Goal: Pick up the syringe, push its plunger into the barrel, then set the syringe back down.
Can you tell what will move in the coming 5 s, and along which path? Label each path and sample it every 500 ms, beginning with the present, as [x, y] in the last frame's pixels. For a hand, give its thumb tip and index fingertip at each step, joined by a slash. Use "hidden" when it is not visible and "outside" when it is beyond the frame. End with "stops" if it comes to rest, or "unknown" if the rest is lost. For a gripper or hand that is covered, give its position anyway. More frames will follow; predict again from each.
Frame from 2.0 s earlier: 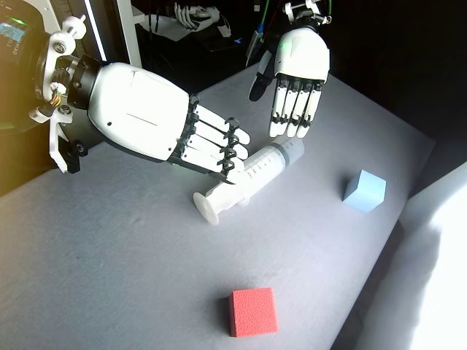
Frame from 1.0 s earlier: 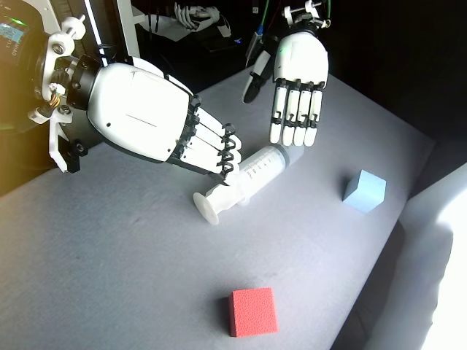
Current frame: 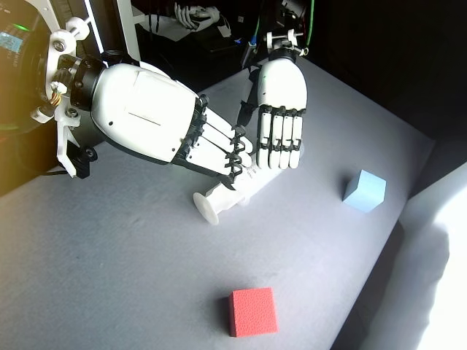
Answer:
clear plastic syringe: [250, 179] [250, 179] [250, 179] [250, 179] [249, 176] [248, 173] [247, 168] [246, 166] [253, 164] [258, 161] [260, 160]
left white robot hand: [204, 115]/[252, 149] [197, 126]/[244, 155] [193, 127]/[240, 178] [195, 131]/[241, 189] [197, 131]/[243, 192] [200, 131]/[244, 195] [200, 128]/[242, 192] [202, 139]/[235, 215] [196, 148]/[231, 222] [158, 178]/[197, 231] [149, 175]/[188, 240]
right white robot hand: [240, 129]/[263, 168] [237, 141]/[263, 184] [242, 152]/[269, 195] [240, 157]/[267, 201] [241, 159]/[266, 201] [242, 160]/[266, 201] [244, 156]/[259, 190] [245, 152]/[260, 184] [253, 147]/[277, 179] [256, 142]/[285, 175] [258, 141]/[288, 174]

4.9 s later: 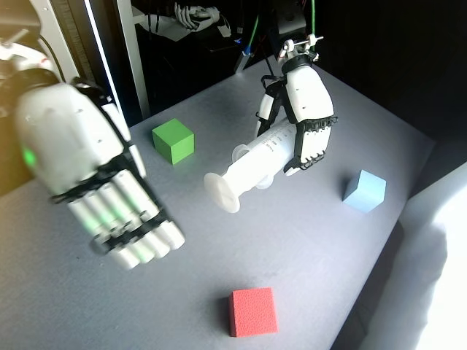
clear plastic syringe: [259, 160] [263, 160] [267, 160] [277, 160] [289, 157] [297, 151] [301, 144] [294, 146] [274, 146] [256, 149] [253, 154]
left white robot hand: [144, 176]/[182, 243] [170, 170]/[210, 230] [196, 164]/[238, 218] [214, 163]/[255, 214] [233, 161]/[272, 211] [248, 153]/[287, 196] [261, 140]/[299, 175] [253, 142]/[292, 176] [227, 153]/[276, 199] [203, 160]/[256, 208] [197, 164]/[246, 199]
right white robot hand: [258, 141]/[287, 174] [261, 141]/[291, 174] [264, 141]/[294, 174] [269, 141]/[301, 174] [276, 142]/[310, 172] [279, 141]/[312, 171] [277, 137]/[309, 170] [271, 138]/[303, 172] [259, 135]/[286, 173] [247, 135]/[267, 174] [245, 141]/[263, 177]

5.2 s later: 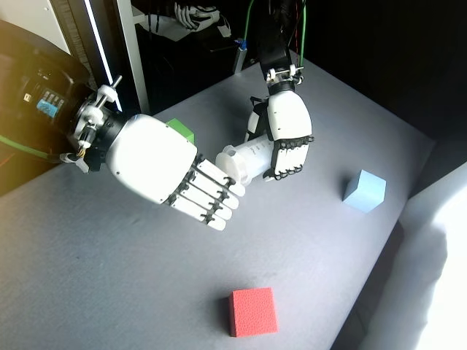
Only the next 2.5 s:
clear plastic syringe: [255, 156] [265, 171] [270, 180] stops
left white robot hand: [198, 165]/[244, 193] [199, 164]/[244, 190] [199, 164]/[244, 188] [197, 164]/[243, 188] [195, 160]/[241, 183] [193, 161]/[239, 186]
right white robot hand: [247, 144]/[265, 179] [241, 151]/[279, 188] [234, 147]/[285, 190] [224, 130]/[278, 183] [230, 112]/[270, 165] [227, 106]/[260, 159]

